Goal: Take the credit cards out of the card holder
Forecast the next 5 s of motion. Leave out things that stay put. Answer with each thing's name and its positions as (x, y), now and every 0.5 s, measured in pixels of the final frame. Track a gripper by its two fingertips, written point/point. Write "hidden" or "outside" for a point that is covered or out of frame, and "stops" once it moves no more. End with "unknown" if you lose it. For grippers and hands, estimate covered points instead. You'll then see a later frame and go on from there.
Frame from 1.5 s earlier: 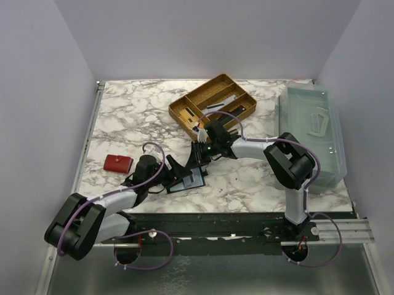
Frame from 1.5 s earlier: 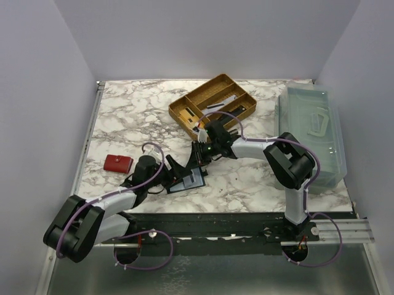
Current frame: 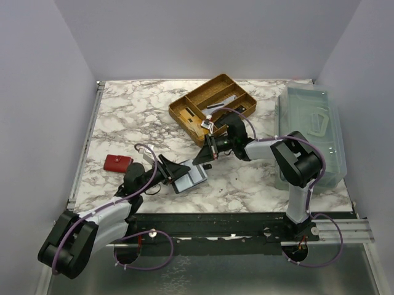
black card holder with clear sleeves: (189, 176) (191, 175) (192, 174) (192, 173) (190, 172) (188, 171) (188, 171) (187, 170) (186, 171) (187, 168) (188, 167)
grey card with black stripe: (187, 176) (189, 175) (190, 174) (191, 173) (189, 171) (188, 170) (188, 170) (187, 169) (185, 169) (184, 166) (185, 166)

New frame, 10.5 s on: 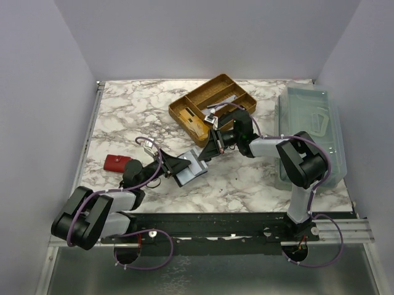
black card holder with clear sleeves: (190, 167) (188, 165) (186, 165) (190, 164) (193, 163) (195, 159) (196, 155) (197, 151) (191, 171) (183, 170) (183, 170)
grey card with black stripe: (190, 164) (190, 163) (190, 162) (194, 161) (198, 161) (196, 159) (191, 157) (186, 157) (184, 158) (187, 153) (206, 153)
robot's left gripper: (189, 162)/(190, 161) (189, 161)/(189, 161) (187, 161)/(187, 161) (190, 160)/(190, 160) (194, 160)/(194, 160) (193, 160)/(193, 160) (186, 157)/(186, 157) (179, 157)/(179, 157) (178, 159)/(178, 159) (182, 152)/(182, 152) (203, 150)/(203, 150)
robot's right gripper: (198, 160)/(198, 160) (199, 162)/(199, 162) (209, 153)/(207, 151) (205, 158)/(202, 157) (203, 161)/(200, 160) (203, 161)/(203, 161) (208, 153)/(208, 153) (208, 150)/(208, 150) (201, 166)/(203, 165) (213, 144)/(217, 138) (221, 146)/(219, 142)

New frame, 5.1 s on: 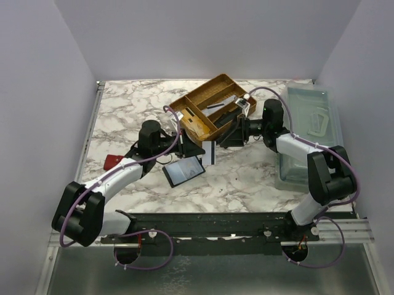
grey card with black stripe: (209, 153) (212, 148) (214, 137) (218, 101) (217, 98) (214, 102) (212, 109) stops
robot's left gripper: (204, 150)/(204, 150) (208, 146)/(208, 146) (188, 140)/(195, 139) (161, 144)/(175, 142) (153, 143)/(169, 141) (152, 143)/(168, 141) (151, 142)/(166, 140) (153, 146)/(167, 141) (148, 149)/(163, 142) (140, 146)/(157, 138) (123, 152)/(141, 142)
robot's right gripper: (221, 145)/(218, 141) (216, 148)/(214, 146) (217, 142)/(217, 142) (220, 99)/(220, 99) (217, 98)/(217, 98) (215, 99)/(216, 99) (219, 97)/(226, 99) (214, 116)/(220, 109) (224, 149)/(224, 135) (227, 153)/(225, 138) (227, 153)/(225, 139)

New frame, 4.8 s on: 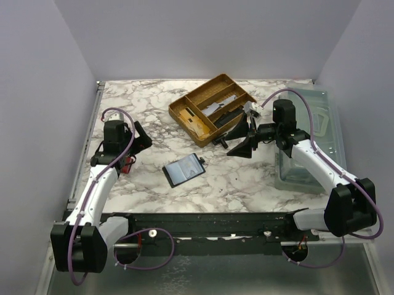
red card holder with snap: (118, 163) (119, 164) (119, 163) (119, 161) (120, 160) (121, 157) (122, 156) (122, 154) (122, 152) (151, 139) (201, 158)
robot's left gripper: (132, 148)/(150, 139) (115, 162)/(129, 148) (112, 167)/(118, 154) (116, 159)/(119, 151) (118, 156)/(119, 153) (121, 146)/(121, 146) (117, 160)/(123, 144) (122, 168)/(123, 152) (122, 156)/(122, 156) (138, 140)/(138, 140) (203, 164)/(203, 164)
robot's right gripper: (227, 153)/(225, 139) (227, 153)/(225, 139) (227, 153)/(225, 139) (227, 153)/(225, 139) (227, 154)/(225, 139) (227, 154)/(225, 140) (227, 154)/(224, 141) (226, 155)/(224, 142) (226, 155)/(224, 143) (226, 157)/(224, 144) (227, 169)/(223, 150)

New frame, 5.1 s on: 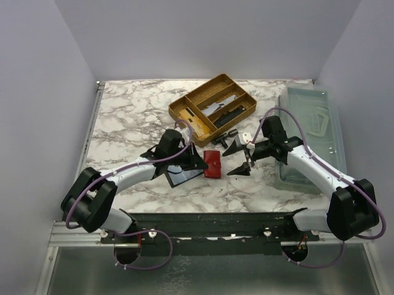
red card holder with snap: (212, 164) (218, 167) (215, 171) (209, 166) (213, 171) (214, 170) (208, 166) (204, 164) (207, 170) (221, 175) (219, 175)
robot's left gripper: (207, 166)/(207, 166) (213, 168)/(213, 168) (210, 172)/(210, 172) (204, 167)/(204, 167) (209, 171)/(209, 171) (210, 173)/(210, 173) (205, 169)/(205, 169) (197, 161)/(197, 161) (201, 171)/(201, 171) (212, 172)/(214, 171) (208, 173)/(219, 175)
robot's right gripper: (227, 174)/(222, 156) (219, 173)/(217, 162) (217, 168)/(217, 168) (221, 173)/(221, 173) (219, 175)/(216, 164) (216, 171)/(216, 169) (214, 170)/(214, 170) (216, 178)/(216, 178) (227, 172)/(225, 166) (228, 167)/(226, 161) (227, 165)/(226, 159)

